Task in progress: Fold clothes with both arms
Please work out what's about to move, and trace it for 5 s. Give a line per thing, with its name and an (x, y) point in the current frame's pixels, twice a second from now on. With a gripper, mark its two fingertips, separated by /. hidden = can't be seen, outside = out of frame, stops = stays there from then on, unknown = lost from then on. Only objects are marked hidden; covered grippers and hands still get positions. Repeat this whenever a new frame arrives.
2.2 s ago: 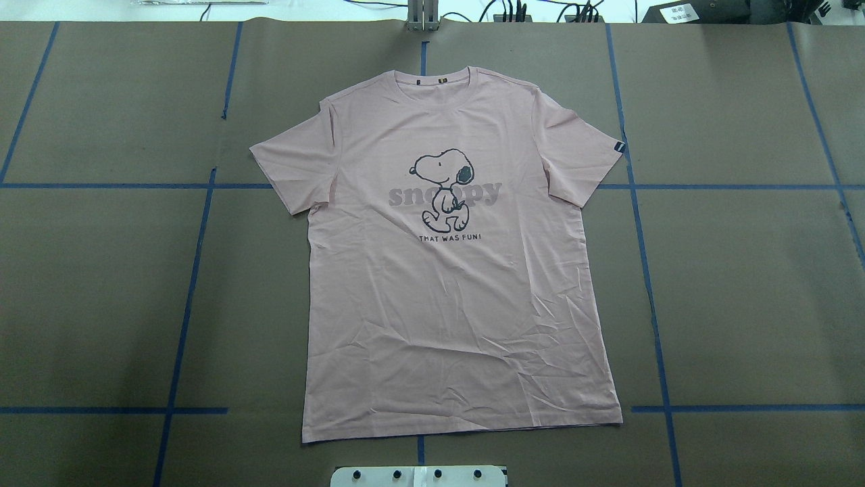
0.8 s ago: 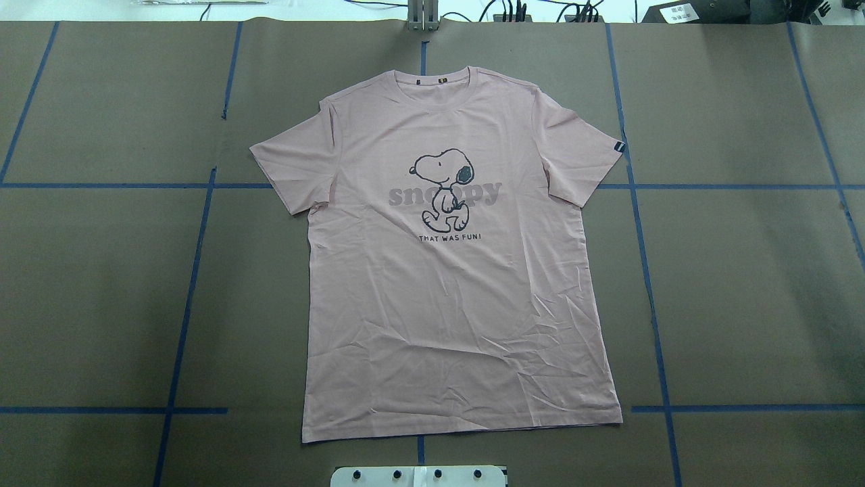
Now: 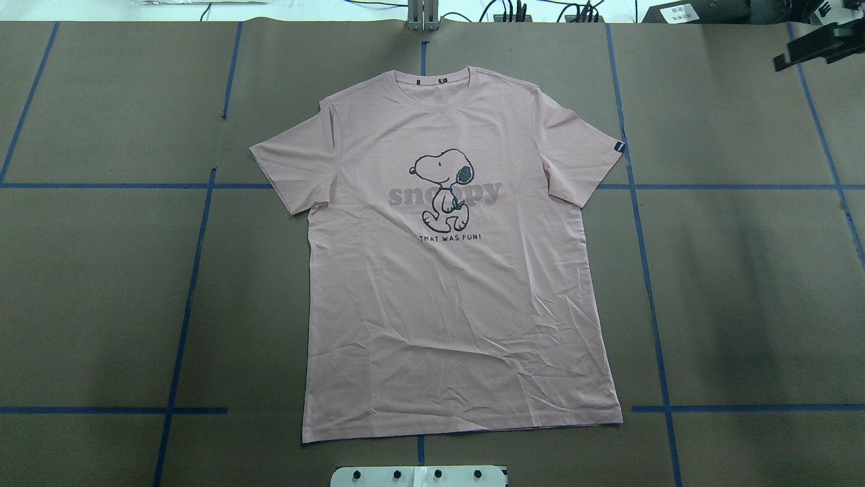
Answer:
robot's left gripper: outside outside outside outside outside outside outside outside outside outside (17, 56)/(61, 79)
robot's right gripper: (776, 66)/(823, 59) (626, 89)/(672, 87) (597, 121)/(635, 121) (599, 137)/(632, 136) (606, 147)/(636, 145) (613, 147)/(621, 147) (607, 139)/(608, 139) (553, 124)/(554, 124) (501, 136)/(504, 137) (487, 114)/(524, 115) (567, 70)/(616, 65)

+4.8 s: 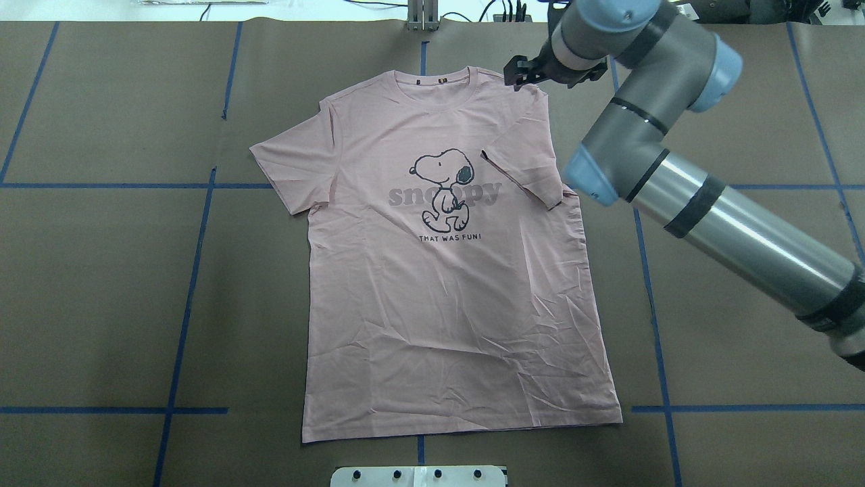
robot's left gripper: outside (98, 84)/(142, 94) (202, 127)/(232, 125) (230, 140)/(257, 138) (240, 145)/(266, 144) (248, 146)/(266, 145) (253, 148)/(267, 147) (257, 150)/(268, 149) (265, 147)/(266, 147) (288, 133)/(289, 133) (336, 135)/(336, 135)
robot's right gripper: (518, 86)/(567, 83) (658, 62)/(705, 53) (755, 67)/(799, 55) (763, 68)/(806, 57) (764, 69)/(807, 58) stops

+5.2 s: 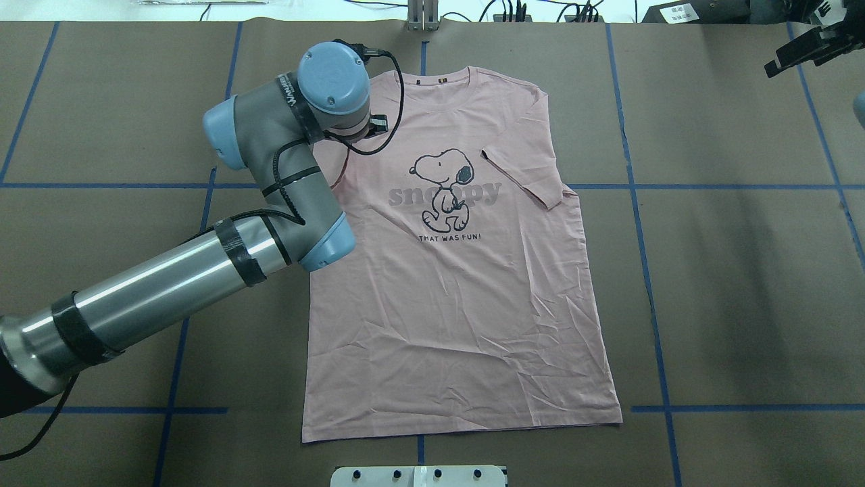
robot's left gripper: (353, 137)/(354, 137) (368, 136)/(369, 136) (362, 136)/(396, 135) (334, 177)/(386, 178) (332, 275)/(386, 277) (323, 386)/(376, 383) (309, 437)/(345, 433) (304, 439)/(338, 435) (302, 438)/(332, 435) (316, 438)/(321, 437) (319, 436)/(320, 436)
robot's right gripper: (769, 72)/(812, 61) (769, 72)/(813, 61) (753, 73)/(798, 67) (677, 147)/(726, 149) (619, 269)/(674, 278) (584, 364)/(637, 373) (582, 389)/(635, 396) stops

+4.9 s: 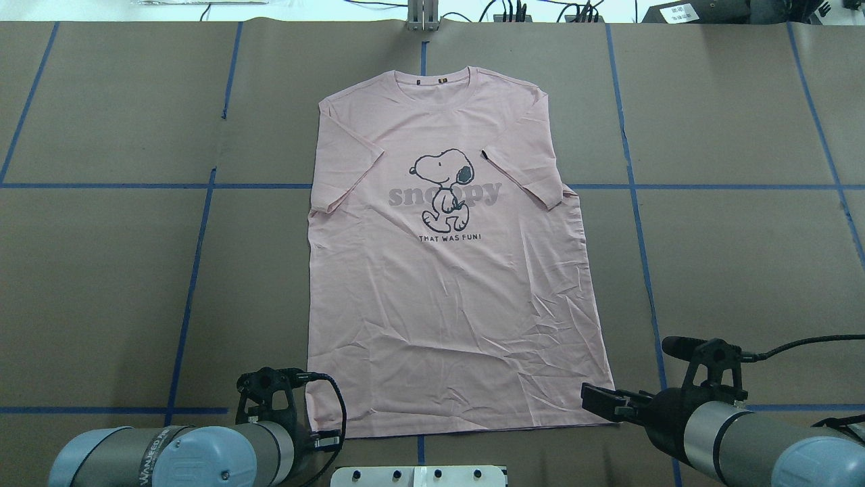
pink Snoopy T-shirt: (450, 260) (450, 260) (450, 260) (450, 260) (450, 260) (450, 260) (450, 260) (443, 277) (437, 313) (433, 277) (431, 240)
robot's left gripper: (319, 437)/(320, 436) (320, 432)/(321, 432) (320, 425)/(321, 425) (320, 423)/(320, 423) (319, 423)/(320, 423) (319, 423)/(320, 423) (319, 421)/(320, 421) (290, 438)/(291, 438) (248, 433)/(249, 432) (264, 332)/(265, 332) (275, 237)/(276, 237)
robot's right gripper: (582, 389)/(635, 396) (601, 390)/(643, 397) (607, 395)/(639, 400) (592, 396)/(623, 401) (592, 407)/(621, 412) (597, 409)/(614, 411) (604, 408)/(605, 408) (613, 410)/(614, 410) (640, 419)/(641, 419) (597, 336)/(599, 337) (567, 227)/(568, 227)

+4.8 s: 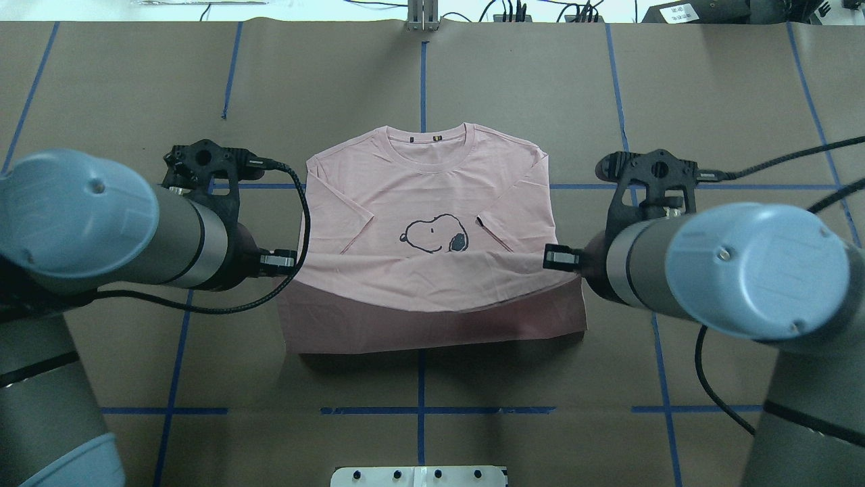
pink Snoopy T-shirt: (431, 243) (430, 234) (428, 226) (429, 224) stops
robot's left gripper: (270, 270)/(271, 271) (277, 202)/(278, 202) (282, 150)/(283, 151) (288, 138)/(295, 139) (258, 118)/(305, 130) (250, 192)/(297, 201) (276, 275)/(312, 277) (283, 290)/(314, 291) (296, 297)/(310, 298) (303, 304)/(306, 304) (288, 282)/(288, 282)
robot's right gripper: (575, 267)/(576, 267) (563, 189)/(564, 189) (559, 138)/(560, 138) (551, 124)/(566, 126) (540, 118)/(584, 120) (541, 115)/(590, 116) stops

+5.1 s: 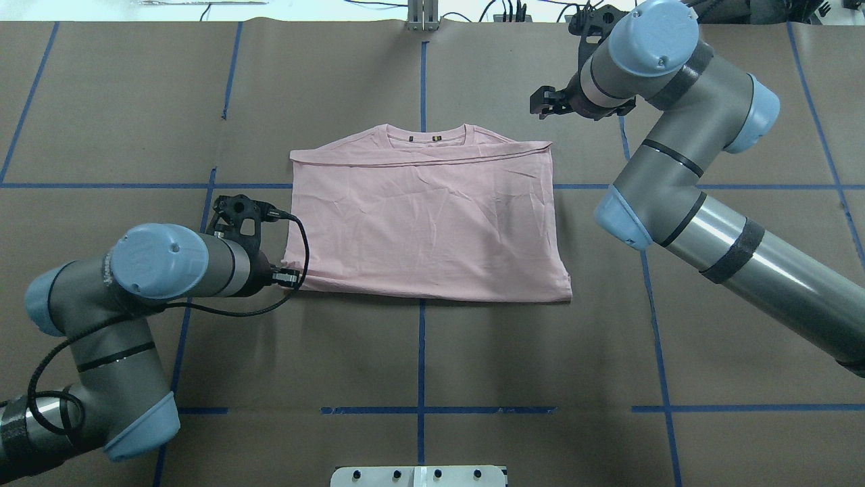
pink Snoopy T-shirt: (428, 218) (380, 202) (350, 176) (342, 168) stops
robot's left gripper: (281, 272)/(282, 272) (222, 169)/(222, 170) (239, 76)/(239, 76) (224, 55)/(236, 59) (198, 48)/(242, 65) (198, 47)/(243, 64) (195, 48)/(240, 66) stops
robot's right gripper: (542, 114)/(592, 115) (543, 115)/(592, 117) (540, 114)/(590, 116) (521, 116)/(570, 122) (464, 150)/(502, 161) (431, 198)/(467, 211) (418, 221)/(448, 232) (419, 229)/(449, 240) (418, 234)/(448, 244) (420, 234)/(447, 244) (432, 235)/(434, 236)

